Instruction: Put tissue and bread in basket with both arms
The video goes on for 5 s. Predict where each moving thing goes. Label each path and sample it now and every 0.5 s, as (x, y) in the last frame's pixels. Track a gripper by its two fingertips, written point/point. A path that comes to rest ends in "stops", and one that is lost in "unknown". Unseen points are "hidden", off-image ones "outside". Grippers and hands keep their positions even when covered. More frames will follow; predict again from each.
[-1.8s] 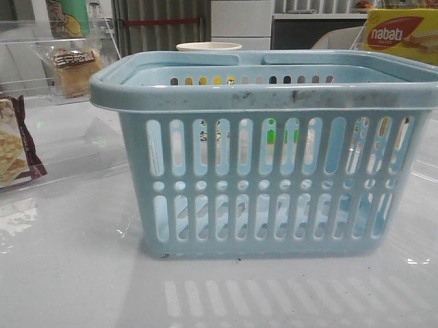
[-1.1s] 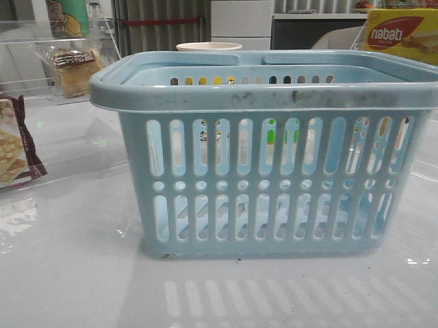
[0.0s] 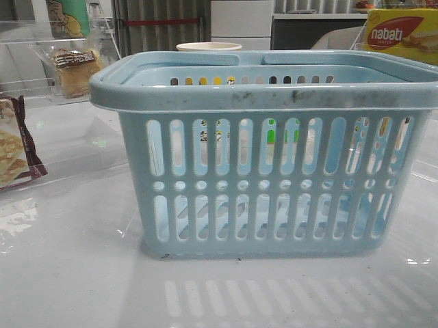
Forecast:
black tissue pack: hidden hidden hidden hidden hidden hidden hidden hidden hidden (317, 76) (315, 127)
right gripper: outside outside outside outside outside (431, 49)/(434, 59) outside outside outside (298, 61)/(341, 55) outside

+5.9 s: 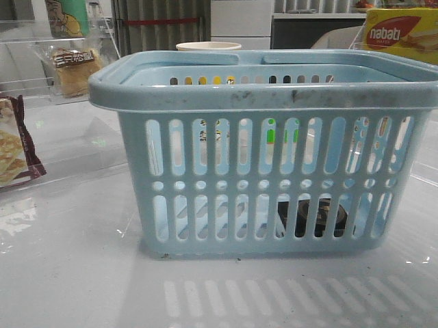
packaged bread in clear wrapper: (76, 70) (76, 70) (77, 70) (79, 66) (77, 44) hidden hidden (246, 56) (237, 95) (223, 148) (218, 171)
left gripper: outside (50, 57)/(56, 42) (71, 69)/(74, 39) (81, 77)/(87, 53) (67, 52)/(83, 31) outside outside (218, 66)/(240, 20) outside outside outside

